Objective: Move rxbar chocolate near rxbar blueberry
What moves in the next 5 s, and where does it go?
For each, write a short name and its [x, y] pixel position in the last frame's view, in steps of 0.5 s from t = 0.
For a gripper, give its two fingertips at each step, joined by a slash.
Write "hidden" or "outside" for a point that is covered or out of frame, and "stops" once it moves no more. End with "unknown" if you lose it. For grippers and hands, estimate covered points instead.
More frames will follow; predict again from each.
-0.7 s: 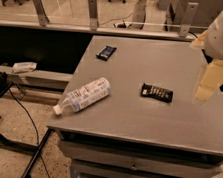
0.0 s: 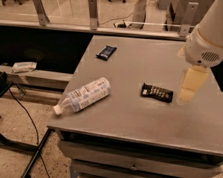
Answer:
black chocolate rxbar: [157, 93] [157, 93] [157, 93] [157, 93] [157, 92] [158, 92] [156, 85] [153, 71] [148, 50] [143, 52] [131, 55]
robot gripper: [182, 103]/[178, 56] [172, 107]/[174, 69] [167, 109]/[171, 78] [165, 110]/[168, 84] [164, 105]/[167, 88] [164, 101]/[167, 91] [163, 94]/[166, 84] [161, 79]/[163, 70] [155, 58]/[158, 49] [150, 60]/[152, 51] [137, 63]/[139, 54]

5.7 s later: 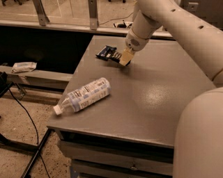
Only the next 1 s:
black chocolate rxbar: [118, 57] [116, 59] [115, 64]
robot gripper: [122, 65]/[125, 57] [120, 66]/[124, 57] [119, 68]/[123, 56]

